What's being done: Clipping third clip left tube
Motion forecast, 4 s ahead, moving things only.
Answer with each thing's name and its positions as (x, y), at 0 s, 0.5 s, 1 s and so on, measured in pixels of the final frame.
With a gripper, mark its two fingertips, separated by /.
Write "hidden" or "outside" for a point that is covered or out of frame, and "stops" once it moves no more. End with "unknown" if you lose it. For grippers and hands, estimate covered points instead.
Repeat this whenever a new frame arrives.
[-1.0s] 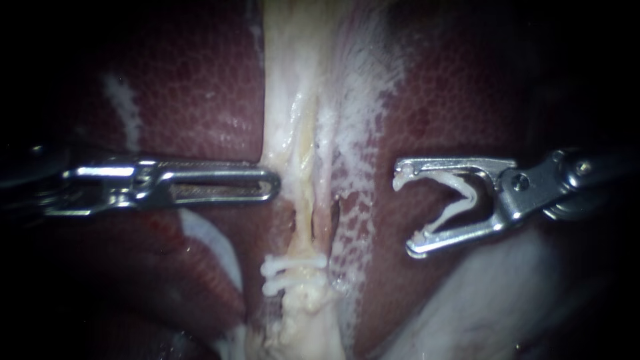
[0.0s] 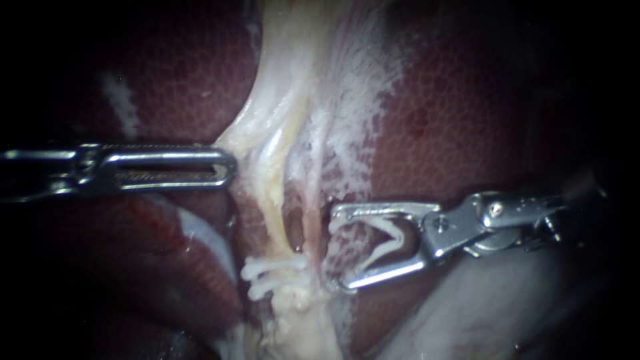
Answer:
white surgical clip: (367, 243) (328, 244) (298, 250) (281, 262) (249, 249) (244, 236) (236, 231) (229, 227) (229, 220)
yellowish tissue tube: (271, 188) (265, 189) (261, 191) (260, 194) (251, 189) (247, 182) (243, 179) stops
left gripper: (236, 168)/(232, 162) (230, 175)/(225, 168) (226, 179)/(221, 171) stops
right gripper: (331, 212)/(338, 286) (297, 213)/(297, 286) (267, 219)/(269, 291) (243, 231)/(258, 305) (213, 220)/(226, 297) (207, 206)/(220, 280) (199, 204)/(212, 274) (192, 207)/(203, 265) (190, 213)/(193, 235)

